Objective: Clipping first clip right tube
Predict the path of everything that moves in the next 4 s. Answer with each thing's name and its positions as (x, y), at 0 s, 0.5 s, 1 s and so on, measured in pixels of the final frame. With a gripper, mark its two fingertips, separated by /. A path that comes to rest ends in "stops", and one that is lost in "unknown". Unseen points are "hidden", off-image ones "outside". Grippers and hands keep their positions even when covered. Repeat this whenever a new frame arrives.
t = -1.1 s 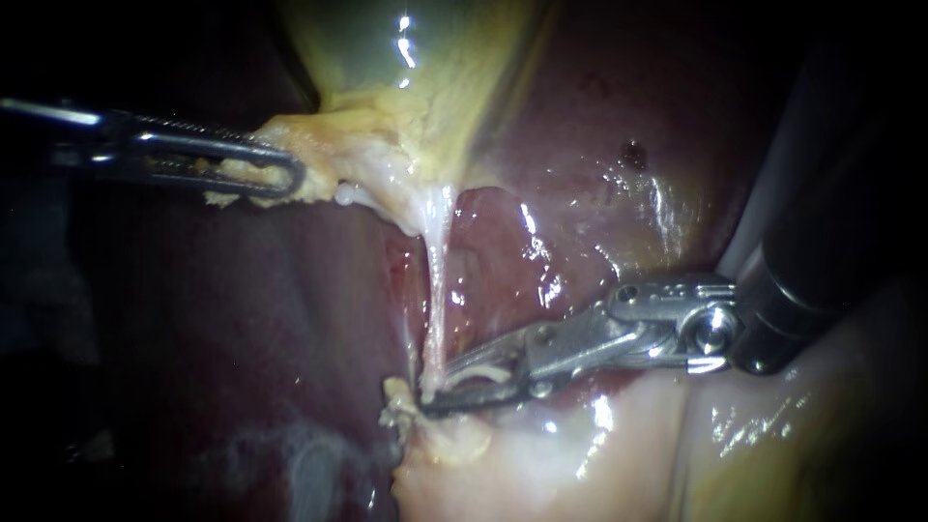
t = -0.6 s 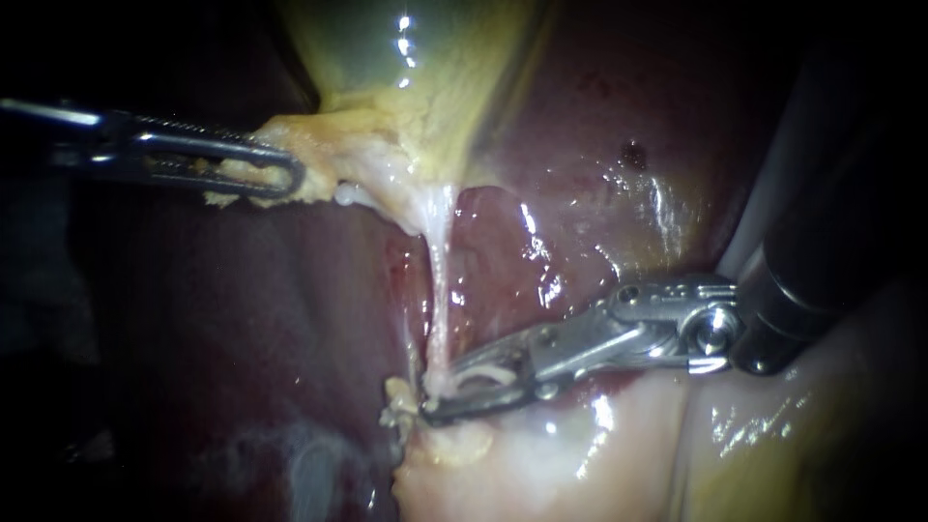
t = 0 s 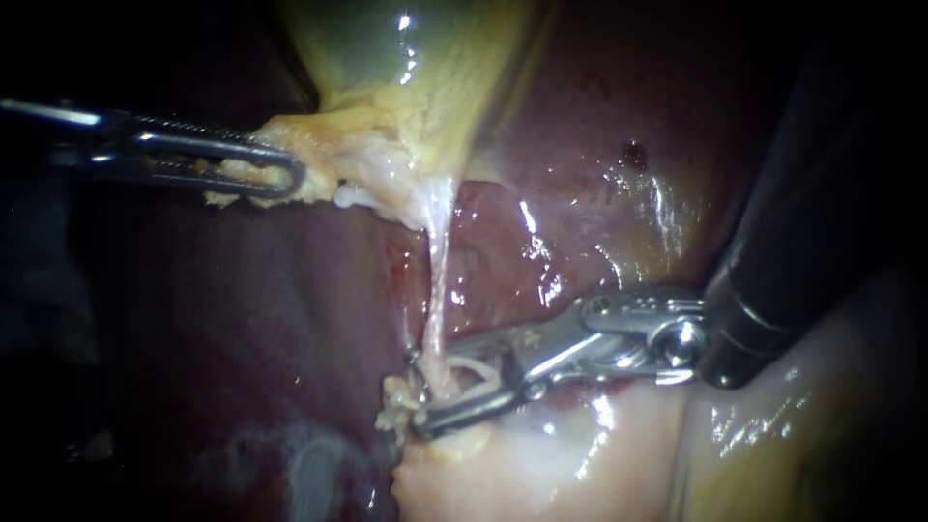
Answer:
white surgical clip: (464, 381) (449, 380) (435, 379) (429, 394) (424, 412) stops
thin pinkish tissue tube: (438, 300) (436, 298) (434, 295) (431, 307) (427, 322) (427, 325) (429, 326) (433, 327) (439, 327)
right gripper: (416, 429)/(410, 357) (400, 425)/(397, 353) (383, 420)/(384, 350) (376, 436)/(376, 364) (372, 457)/(368, 382) (371, 465)/(366, 386) (375, 467)/(368, 388) (373, 447)/(371, 400) (378, 434)/(377, 412)

